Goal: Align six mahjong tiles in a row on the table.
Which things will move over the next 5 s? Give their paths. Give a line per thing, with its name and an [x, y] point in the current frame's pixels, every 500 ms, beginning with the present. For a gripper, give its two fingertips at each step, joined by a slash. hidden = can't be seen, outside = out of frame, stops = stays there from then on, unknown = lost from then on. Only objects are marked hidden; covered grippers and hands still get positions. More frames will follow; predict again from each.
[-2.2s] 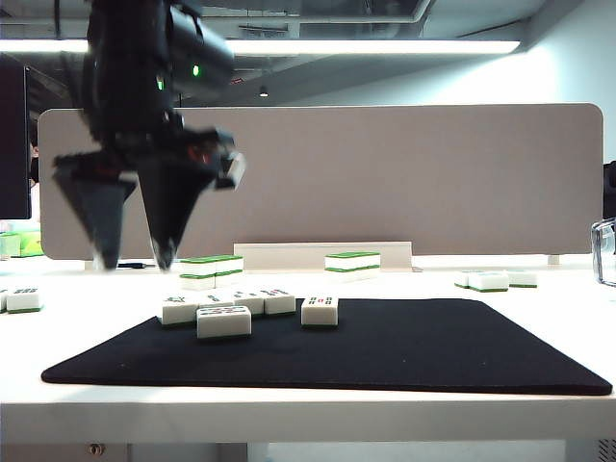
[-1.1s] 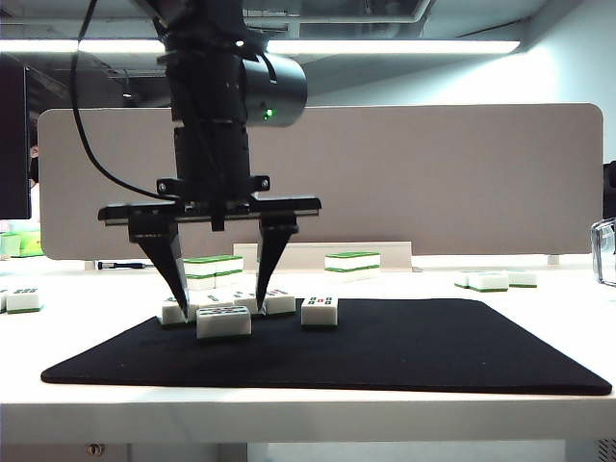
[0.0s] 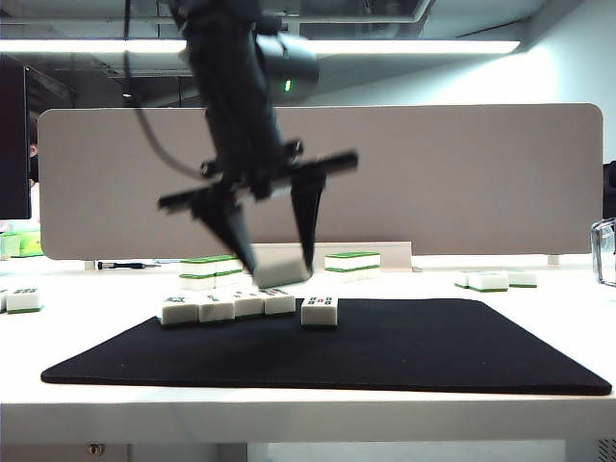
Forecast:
white and green mahjong tile: [281, 273] [292, 214] [298, 250] [309, 287] [307, 298] [309, 299] [307, 300] [301, 300] stops
robot's left gripper: [267, 279]/[306, 271] [283, 215]/[308, 220] [286, 254]/[304, 266] [307, 287]/[325, 298] [299, 293]/[323, 309] [318, 242]/[344, 253] [305, 276]/[328, 291] [306, 253]/[330, 267] [289, 214]/[329, 212] [296, 289]/[330, 291] [302, 303]/[349, 304]

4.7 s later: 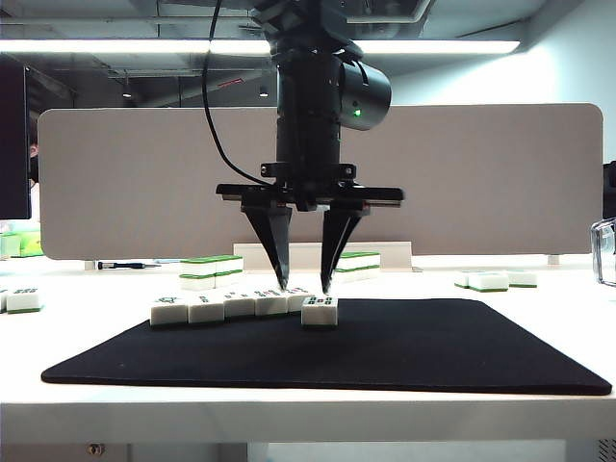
white and green mahjong tile: [320, 312] [322, 312] [354, 312] [371, 312] [371, 312] [366, 306] [349, 285] [333, 265] [327, 288] [319, 297] [319, 298]
robot's left gripper: [288, 289]/[321, 293] [306, 308]/[353, 309] [361, 315]/[411, 302] [335, 277]/[375, 279] [355, 291]/[396, 299] [361, 305]/[384, 313] [351, 255]/[367, 265] [328, 257]/[342, 264] [325, 284]/[339, 291] [311, 293]/[325, 300] [310, 294]/[325, 300]

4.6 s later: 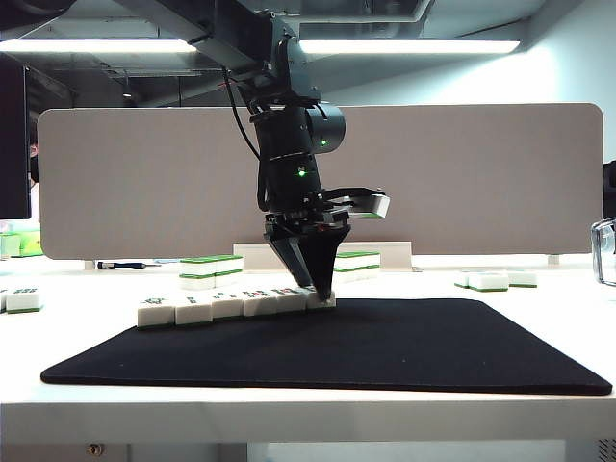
robot's left gripper: [312, 293]/[326, 299] [307, 295]/[322, 301] [303, 285]/[327, 295] [264, 135]/[278, 136] [200, 83]/[217, 82] [187, 31]/[207, 27] outside outside [42, 33]/[69, 32] outside outside

